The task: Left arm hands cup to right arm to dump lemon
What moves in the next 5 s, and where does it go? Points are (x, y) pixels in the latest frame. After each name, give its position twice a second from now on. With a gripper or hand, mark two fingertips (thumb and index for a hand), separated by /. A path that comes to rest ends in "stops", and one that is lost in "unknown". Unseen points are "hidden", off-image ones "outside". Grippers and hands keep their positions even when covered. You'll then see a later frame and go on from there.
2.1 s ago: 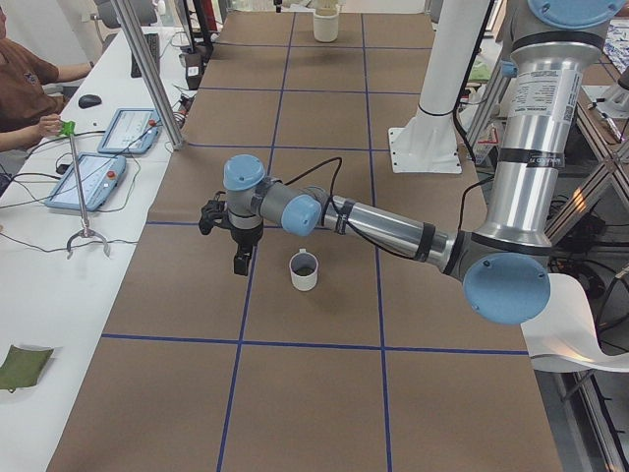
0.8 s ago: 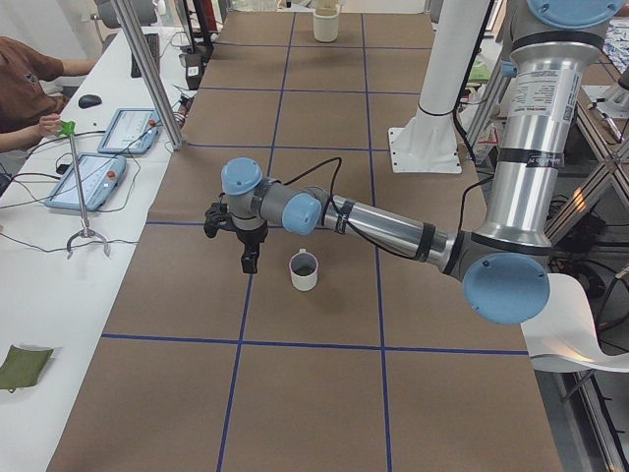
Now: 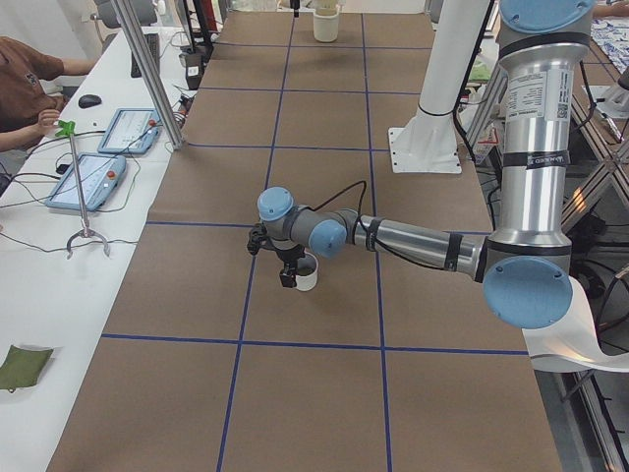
white mug: (304, 271) (304, 271) (303, 261) (292, 225) (269, 164) (259, 135) (259, 119) (267, 111) (276, 107) (284, 103) (290, 101)
human hand on the left: (57, 115)/(59, 122) (76, 87)/(82, 93) (90, 90)/(97, 96) (97, 94)/(106, 99) (99, 94)/(109, 99) (101, 95)/(111, 100) (102, 95)/(112, 100) (101, 93)/(111, 99) outside outside outside
robot's left gripper: (293, 285)/(301, 259) (300, 292)/(307, 267) (304, 285)/(306, 278) (287, 231)/(287, 230) (269, 169)/(269, 168) (265, 129)/(264, 128) (265, 122)/(264, 122) (278, 108)/(277, 108) (290, 102)/(289, 102) (298, 100)/(297, 100) (300, 98)/(300, 98)
robot's right gripper: (297, 19)/(293, 11) (298, 21)/(294, 13) (298, 21)/(294, 13) (297, 24)/(292, 18) (285, 46)/(283, 40) (278, 70)/(275, 62) (289, 91)/(286, 82) (301, 105)/(297, 95) (301, 108)/(297, 96) stops

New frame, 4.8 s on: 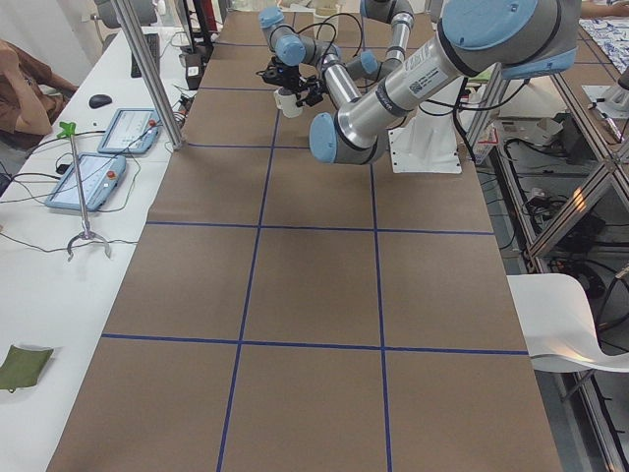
white mug: (289, 101) (291, 101) (293, 100) (294, 100) (295, 96) (295, 81) (295, 65) (299, 45) (308, 24) (320, 9) (322, 6)
robot's left gripper: (299, 99)/(298, 99) (302, 97)/(302, 96) (304, 96)/(303, 95) (306, 94)/(300, 92) (301, 81)/(281, 74) (288, 76)/(268, 67) (280, 80)/(261, 69) (267, 94)/(251, 80) (261, 96)/(246, 82) stops
robot's right gripper: (297, 107)/(295, 95) (297, 108)/(295, 95) (297, 109)/(294, 96) (297, 111)/(295, 99) (298, 111)/(296, 99) (299, 98)/(296, 87) (294, 75)/(291, 66) (294, 49)/(292, 43) (307, 30)/(306, 29) (325, 7)/(324, 12) outside/(331, 7)

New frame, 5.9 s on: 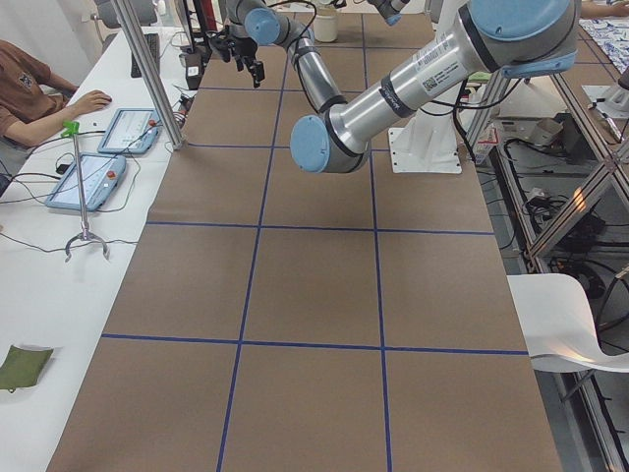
white mug: (324, 2) (324, 2) (324, 2) (323, 3) (316, 7) (310, 11) (291, 28) (277, 57) (273, 84) (282, 90) (291, 97)
robot's left gripper: (257, 88)/(242, 73) (254, 79)/(241, 63) (253, 78)/(240, 63) (253, 78)/(240, 63) (255, 79)/(242, 64) (256, 79)/(243, 64) (254, 82)/(243, 67) (245, 88)/(235, 73) (243, 94)/(237, 80) (253, 96)/(252, 83) (276, 98)/(275, 83)
robot's right gripper: outside/(325, 4) outside/(326, 2) outside outside outside/(324, 7) outside/(309, 17) (286, 21)/(291, 38) (269, 51)/(272, 62) (274, 92)/(274, 90) (293, 112)/(288, 103) (297, 115)/(291, 104)

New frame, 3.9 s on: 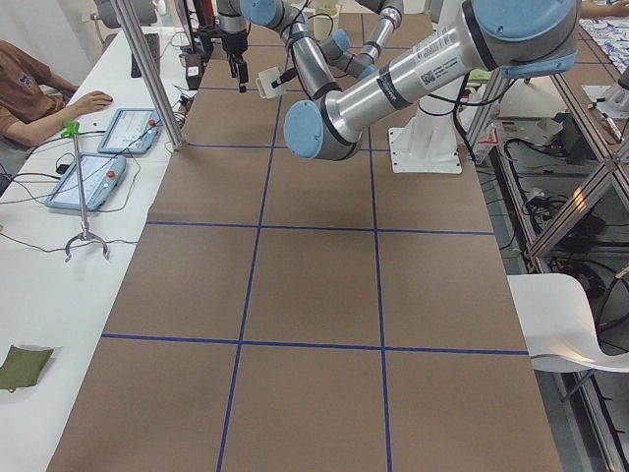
white mug: (271, 83) (280, 89) (289, 96) (298, 103) (308, 106) (310, 106) (309, 106) (306, 105) (304, 104) stops
robot's left gripper: (243, 93)/(235, 79) (250, 97)/(249, 84) (272, 97)/(270, 82) (300, 105)/(298, 88) (303, 107)/(301, 91) (301, 109)/(300, 95) (302, 108)/(301, 96) (303, 106)/(302, 94) (306, 107)/(306, 95) (307, 105)/(307, 98) (307, 105)/(306, 100)
robot's right gripper: (272, 87)/(273, 87) (291, 110)/(286, 102) (297, 115)/(291, 104) (301, 113)/(296, 101) (310, 118)/(305, 105) (313, 118)/(307, 105) (312, 117)/(306, 105) (310, 116)/(304, 103) stops

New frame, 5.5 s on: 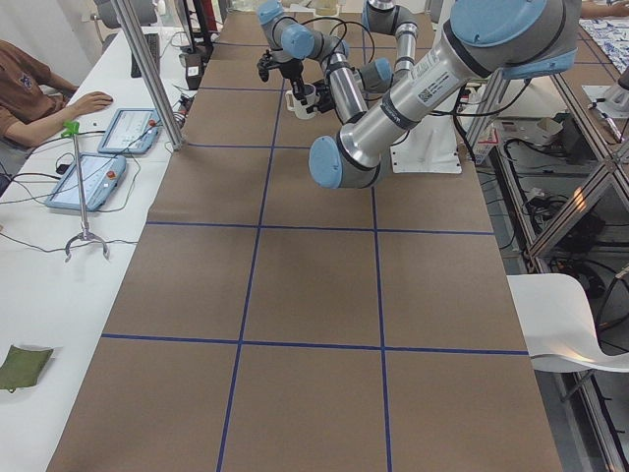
white mug: (303, 102) (302, 101) (300, 102) (294, 109) (289, 119) (289, 165) (288, 211) (288, 256) (288, 260) (289, 264) (289, 266)
robot's left gripper: (305, 106)/(305, 102) (305, 104)/(305, 102) (304, 100)/(303, 99) (296, 93)/(296, 92) (289, 122)/(289, 121) (281, 179)/(282, 179) (283, 241)/(284, 240) (286, 266)/(286, 265) (283, 280)/(288, 265) (266, 289)/(275, 261) (256, 296)/(266, 267)
robot's right gripper: (307, 113)/(301, 100) (307, 113)/(301, 100) (313, 120)/(307, 105) (317, 131)/(310, 116) (292, 119)/(287, 104) (268, 95)/(264, 83) (259, 66)/(257, 56) (263, 56)/(263, 48) (268, 53)/(268, 45) (279, 32)/(280, 24) (296, 17)/(296, 9)

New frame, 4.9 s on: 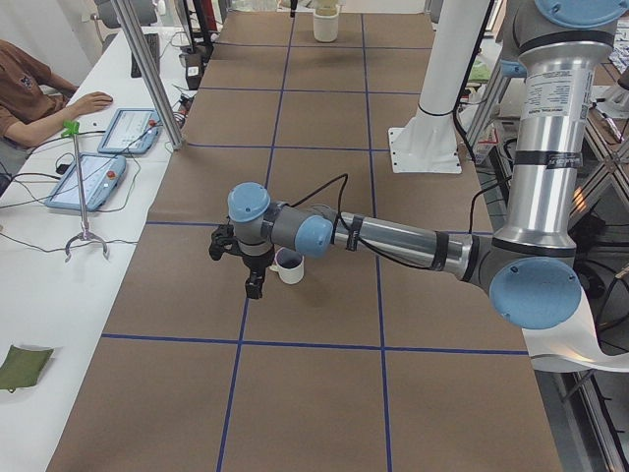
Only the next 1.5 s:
robot's right gripper: (293, 19)/(293, 11) (304, 16)/(305, 8) stops

